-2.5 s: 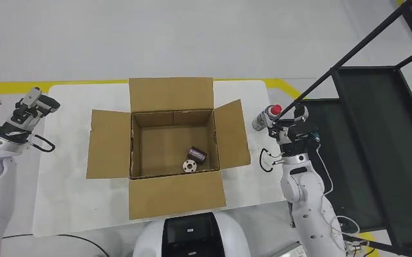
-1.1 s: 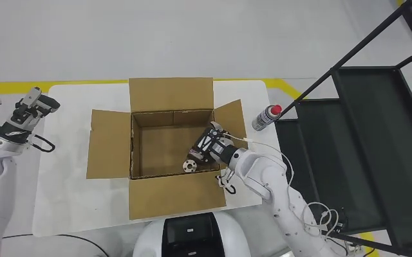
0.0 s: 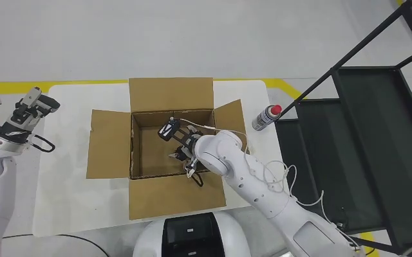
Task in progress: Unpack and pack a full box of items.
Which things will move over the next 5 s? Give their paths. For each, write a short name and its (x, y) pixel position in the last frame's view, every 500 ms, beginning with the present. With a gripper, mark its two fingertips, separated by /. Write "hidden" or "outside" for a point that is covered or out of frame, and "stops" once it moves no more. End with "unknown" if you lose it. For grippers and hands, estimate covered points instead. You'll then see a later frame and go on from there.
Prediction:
robot's right gripper: (169, 159)/(193, 130) (169, 159)/(193, 130) (169, 159)/(193, 130) (179, 166)/(199, 137) (186, 164)/(203, 137) (191, 162)/(203, 141) (193, 162)/(203, 146) (191, 160)/(203, 142) (193, 159)/(204, 144) (194, 158)/(203, 146) (188, 154)/(197, 143)

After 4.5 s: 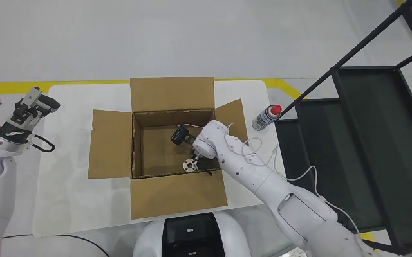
short dark cylinder: (198, 154) (195, 150) (188, 144) (183, 138) (185, 136) (194, 127) (223, 125) (259, 130) (259, 130) (272, 130) (287, 131)
robot's right gripper: (194, 158)/(203, 146) (188, 154)/(197, 143) (177, 144)/(186, 130) (174, 144)/(183, 130) (174, 144)/(183, 130) (173, 144)/(182, 130) (226, 131)/(238, 116) (248, 138)/(259, 123) (248, 138)/(259, 123) (249, 138)/(260, 123) (269, 142)/(280, 133)

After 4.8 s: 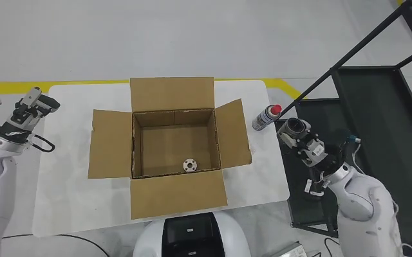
short dark cylinder: (291, 129) (281, 135) (274, 140) (269, 143) (268, 142) (269, 143) (271, 147) (270, 147) (270, 147) hidden hidden
robot's right gripper: (279, 134)/(291, 123) (272, 137)/(282, 130) (266, 138)/(276, 133) (267, 145)/(277, 141) (263, 142)/(274, 138) (261, 141)/(272, 138) (255, 153)/(280, 141) (259, 159)/(283, 141) (260, 167)/(283, 141) (259, 169)/(281, 140) (258, 170)/(277, 133)

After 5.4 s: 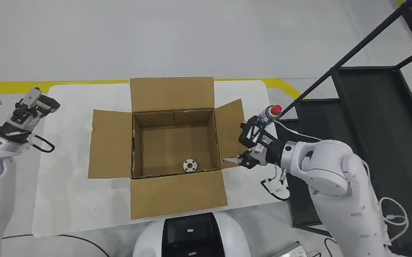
robot's right gripper: (223, 164)/(243, 125) (203, 160)/(221, 124) (203, 160)/(221, 124) (203, 160)/(221, 124) (203, 161)/(220, 124) (200, 163)/(206, 126) (194, 167)/(198, 132) (191, 171)/(192, 136) (188, 167)/(189, 134) (190, 169)/(191, 136) (188, 162)/(191, 130)

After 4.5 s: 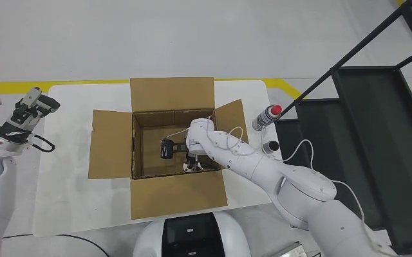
open cardboard box: (175, 145) (173, 143) (172, 141) (171, 141) stops
round metal flange: (190, 165) (189, 163) (188, 161) (188, 160) (188, 160) (186, 158) (186, 158) (186, 158) (186, 158) (187, 155) (187, 154)
robot's right gripper: (190, 169)/(191, 136) (188, 162)/(191, 130) (189, 160)/(192, 127) (191, 163)/(193, 131) (187, 160)/(190, 127) (186, 157)/(190, 124) (187, 160)/(191, 127) (186, 159)/(189, 127) (187, 156)/(189, 133) (189, 143)/(189, 141) (188, 156)/(190, 133)

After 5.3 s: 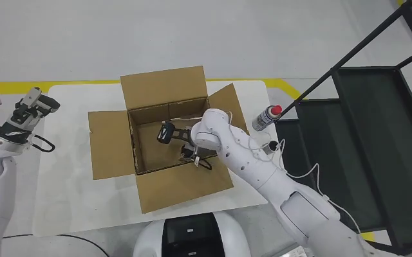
round metal flange: (187, 154) (187, 154) (187, 154) (187, 154) (187, 154) (187, 154) (187, 154) hidden hidden hidden (179, 156)
robot's right gripper: (180, 162)/(191, 130) (166, 156)/(191, 134) (167, 156)/(191, 134) (163, 153)/(192, 139) (167, 157)/(197, 145) (168, 157)/(197, 146) (178, 155)/(194, 149) (172, 149)/(183, 144) (175, 144)/(177, 143) (158, 158)/(188, 143) (160, 162)/(188, 148)

